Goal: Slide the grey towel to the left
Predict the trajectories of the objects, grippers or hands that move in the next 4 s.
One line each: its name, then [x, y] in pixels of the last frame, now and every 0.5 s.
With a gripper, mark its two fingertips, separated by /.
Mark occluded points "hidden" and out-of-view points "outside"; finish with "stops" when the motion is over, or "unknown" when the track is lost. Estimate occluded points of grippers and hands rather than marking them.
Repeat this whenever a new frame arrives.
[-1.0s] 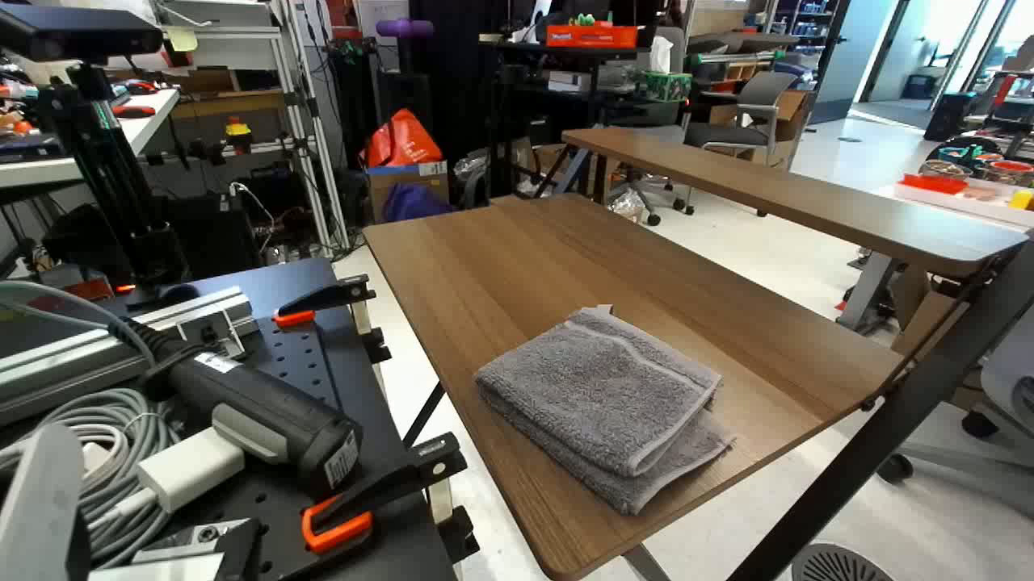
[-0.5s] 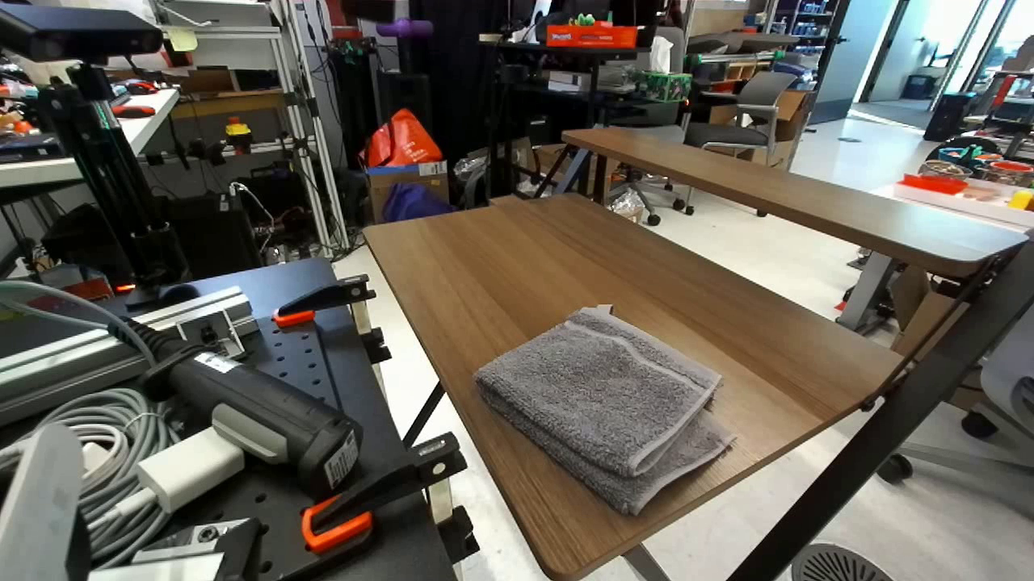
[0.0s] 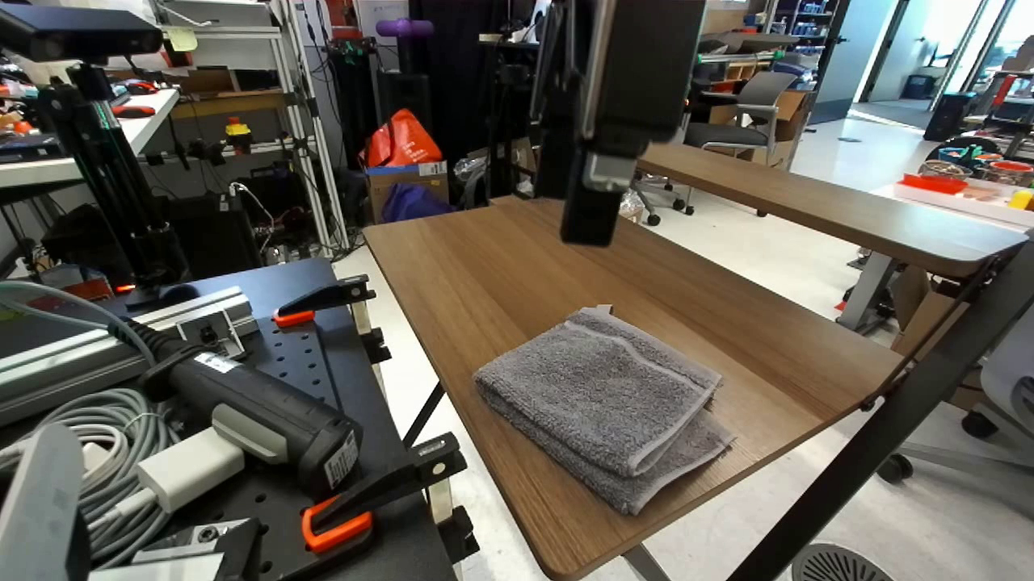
grey folded towel: [603, 403] [603, 403] [603, 402] [604, 401] [603, 384] [601, 343] [599, 302] [583, 275] [578, 266]
gripper: [587, 242]/[553, 201] [608, 324]/[579, 270] [606, 376]/[582, 316] [600, 416]/[579, 353] [614, 416]/[590, 358] [626, 365]/[596, 322] [608, 319]/[577, 288] [588, 302]/[557, 277] [585, 288]/[554, 265]

